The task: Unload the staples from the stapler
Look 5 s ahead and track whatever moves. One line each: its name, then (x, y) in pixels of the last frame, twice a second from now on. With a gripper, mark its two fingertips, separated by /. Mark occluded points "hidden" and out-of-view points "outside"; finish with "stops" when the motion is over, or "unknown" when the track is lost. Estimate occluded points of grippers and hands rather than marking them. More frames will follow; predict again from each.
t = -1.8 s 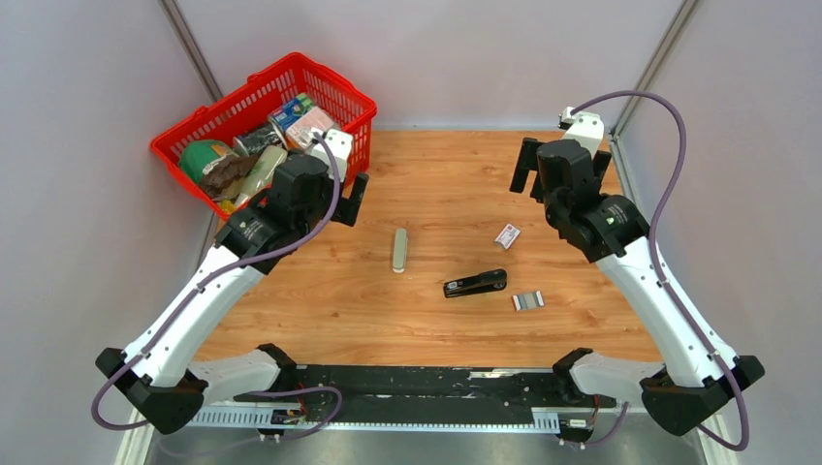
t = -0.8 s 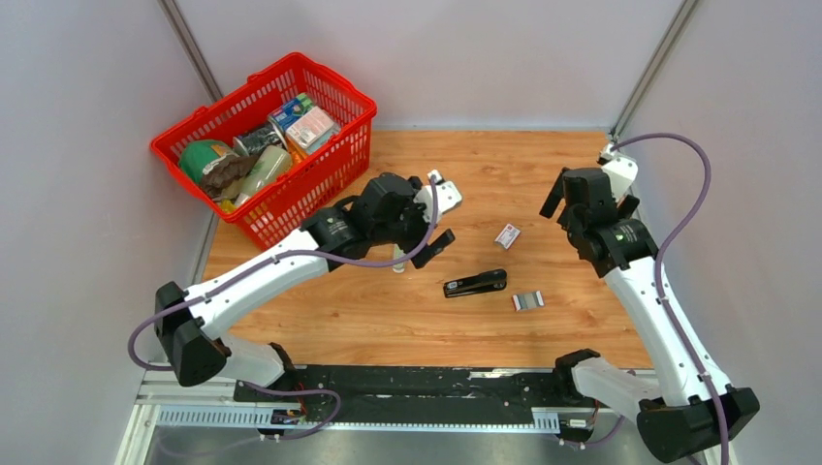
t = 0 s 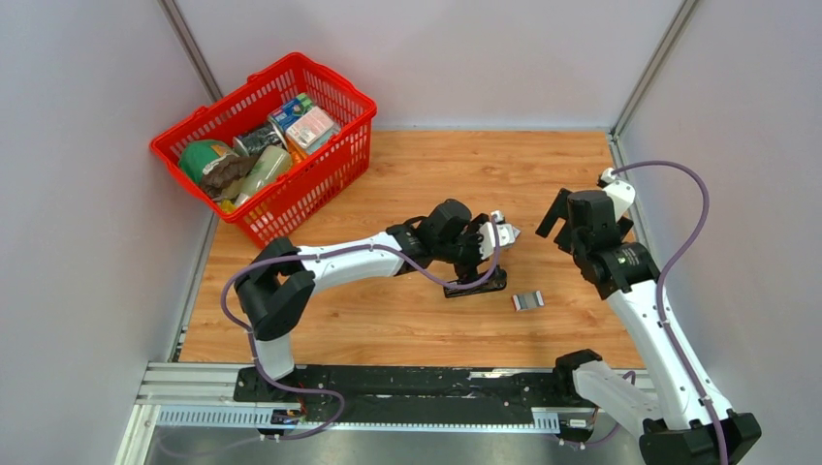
black stapler: (475, 284) (475, 284) (475, 284) (475, 284) (475, 283) (471, 280) (458, 270) (428, 295) (425, 315) (435, 330) (435, 331)
robot's left gripper: (487, 251)/(494, 285) (498, 257)/(504, 290) (498, 263)/(503, 288) (498, 266)/(502, 287) (497, 273)/(499, 284) (494, 269)/(496, 280) (467, 250)/(472, 261) (425, 286)/(429, 297) (422, 305)/(425, 316) (435, 313)/(436, 324) (436, 309)/(437, 320)
robot's right gripper: (550, 223)/(589, 242) (549, 228)/(588, 247) (546, 232)/(585, 250) (545, 233)/(584, 251) (544, 233)/(583, 251) (544, 232)/(582, 251) (533, 228)/(571, 244) (494, 240)/(530, 243) (465, 271)/(490, 263) (456, 282)/(473, 264) (448, 309)/(455, 284)

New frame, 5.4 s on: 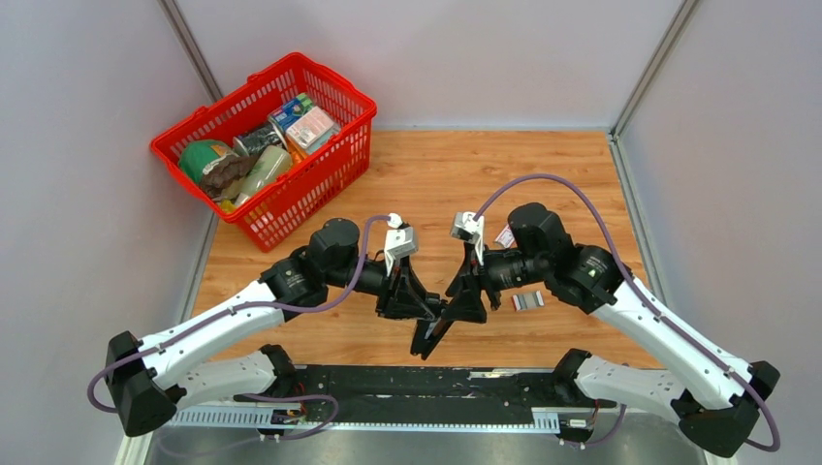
black stapler: (433, 329) (433, 334) (432, 335) (428, 334) (417, 323) (411, 314) (404, 305) (403, 295) (402, 283) (401, 277) (400, 276)
robot's left gripper: (434, 305)/(434, 316) (434, 312)/(434, 322) (434, 313)/(433, 323) (434, 314)/(433, 324) (428, 299)/(429, 311) (414, 281)/(415, 292) (410, 272)/(411, 282) (409, 263)/(411, 273) (405, 255)/(409, 264) (402, 250)/(408, 258) (401, 247)/(407, 254)
robot's right gripper: (442, 315)/(446, 294) (439, 318)/(441, 303) (440, 323)/(441, 310) (439, 318)/(440, 317) (435, 310)/(435, 308) (437, 314)/(438, 311) (434, 310)/(435, 308) (428, 297)/(439, 282) (438, 258)/(440, 257) (421, 244)/(421, 244) (414, 246)/(414, 246)

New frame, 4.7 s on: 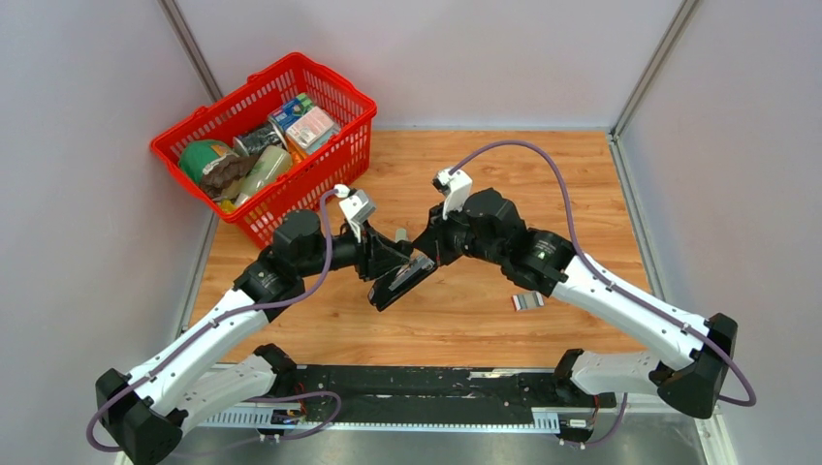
black stapler: (401, 276) (399, 276) (393, 272) (390, 268) (391, 262) (395, 254) (399, 246) (399, 249) (398, 253) stops
robot's left gripper: (402, 248)/(408, 256) (400, 243)/(406, 251) (399, 233)/(406, 239) (398, 228)/(406, 233) (399, 219)/(407, 224) (403, 205)/(413, 211) (401, 205)/(411, 210) (401, 209)/(410, 214) (402, 206)/(411, 211) (412, 205)/(421, 210) (417, 204)/(427, 209)
robot's right gripper: (415, 242)/(415, 242) (415, 256)/(415, 256) (410, 268)/(410, 268) (400, 270)/(400, 270) (399, 275)/(399, 275) (399, 284)/(399, 284) (420, 271)/(420, 271) (424, 254)/(424, 254) (403, 259)/(403, 259) (392, 279)/(392, 279) (385, 280)/(385, 280)

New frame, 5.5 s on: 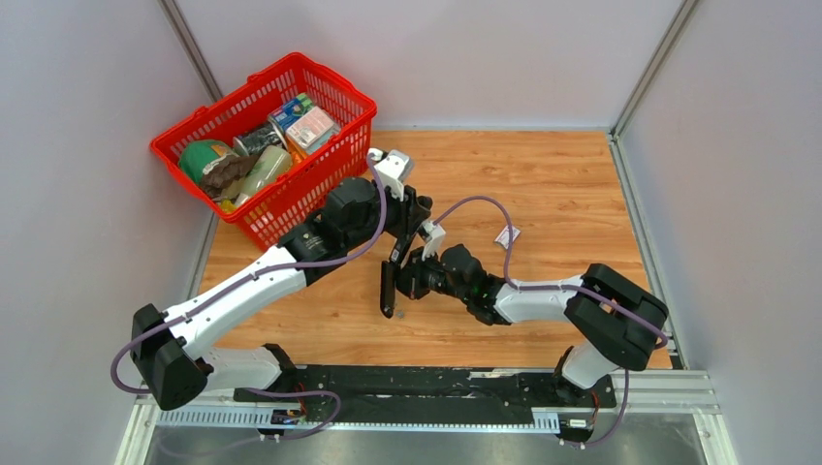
black stapler: (399, 258) (400, 254) (401, 250) (401, 249) (402, 247) (404, 239) (407, 241) (414, 257) (424, 281) (426, 296) (426, 301)
robot's left gripper: (419, 205)/(429, 211) (409, 208)/(419, 214) (403, 207)/(412, 213) (403, 204)/(413, 210) (402, 204)/(412, 210) (397, 203)/(407, 209) (398, 216)/(407, 223) (415, 234)/(422, 242) (422, 256)/(425, 268) (423, 273)/(422, 286) (424, 277)/(422, 290)
robot's right gripper: (386, 279)/(386, 279) (402, 268)/(402, 268) (439, 260)/(439, 260) (427, 304)/(427, 304) (415, 296)/(415, 296) (418, 269)/(418, 269) (423, 245)/(423, 245) (463, 246)/(465, 245) (454, 292)/(473, 261) (451, 320)/(460, 279) (442, 314)/(450, 272)

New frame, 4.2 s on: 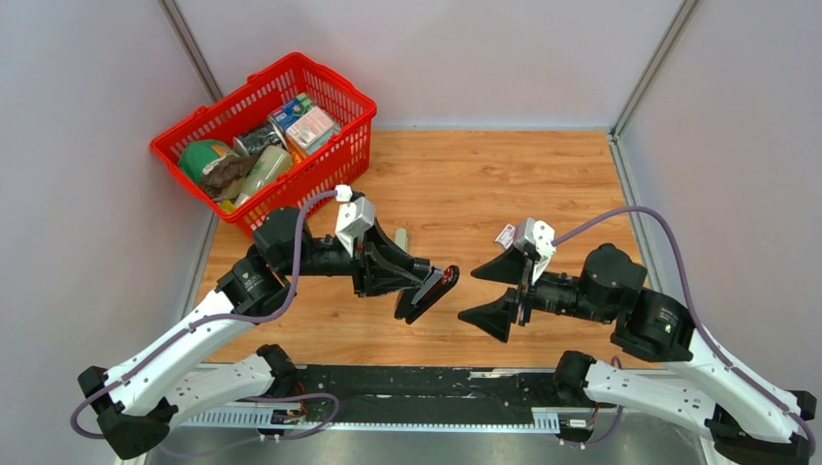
black stapler: (425, 292) (426, 300) (426, 301) (424, 302) (422, 308) (425, 316) (426, 315) (431, 306) (429, 297) (396, 258) (360, 227)
robot's left gripper: (422, 267)/(423, 279) (424, 276)/(422, 289) (424, 277)/(422, 290) (424, 279)/(422, 293) (436, 294)/(431, 307) (436, 299)/(433, 312) (438, 294)/(437, 307) (437, 283)/(437, 296) (432, 275)/(434, 288) (409, 230)/(417, 239) (358, 206)/(368, 209)
robot's right gripper: (458, 313)/(470, 274) (445, 317)/(453, 275) (441, 311)/(446, 274) (436, 303)/(438, 286) (429, 312)/(428, 295) (431, 319)/(430, 302) (434, 316)/(435, 298) (433, 318)/(436, 282) (443, 283)/(461, 244) (438, 248)/(471, 225) (436, 250)/(471, 235)

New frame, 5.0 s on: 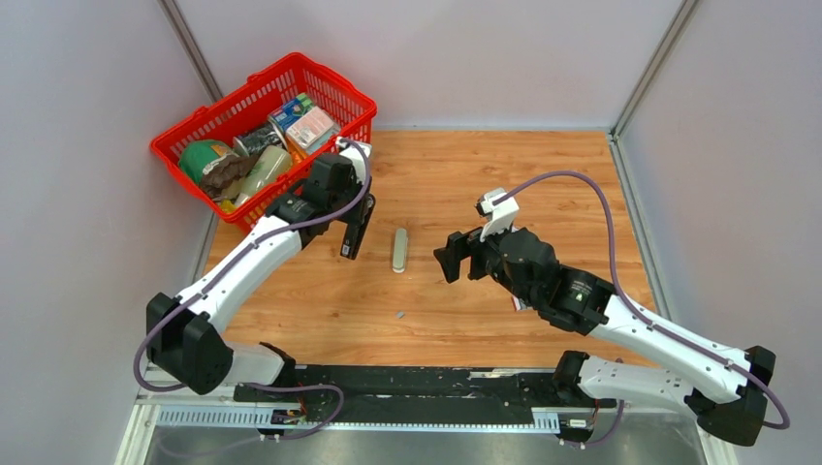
black stapler: (357, 226) (361, 249) (361, 254) (363, 250) stops
robot's left gripper: (356, 206)/(366, 209) (357, 229)/(367, 231) (360, 237)/(370, 238) (362, 229)/(372, 230) (360, 226)/(370, 228) (353, 213)/(380, 218) (370, 210)/(398, 217) (376, 223)/(405, 228) (381, 233)/(409, 236) (386, 232)/(410, 235) (389, 236)/(409, 240)

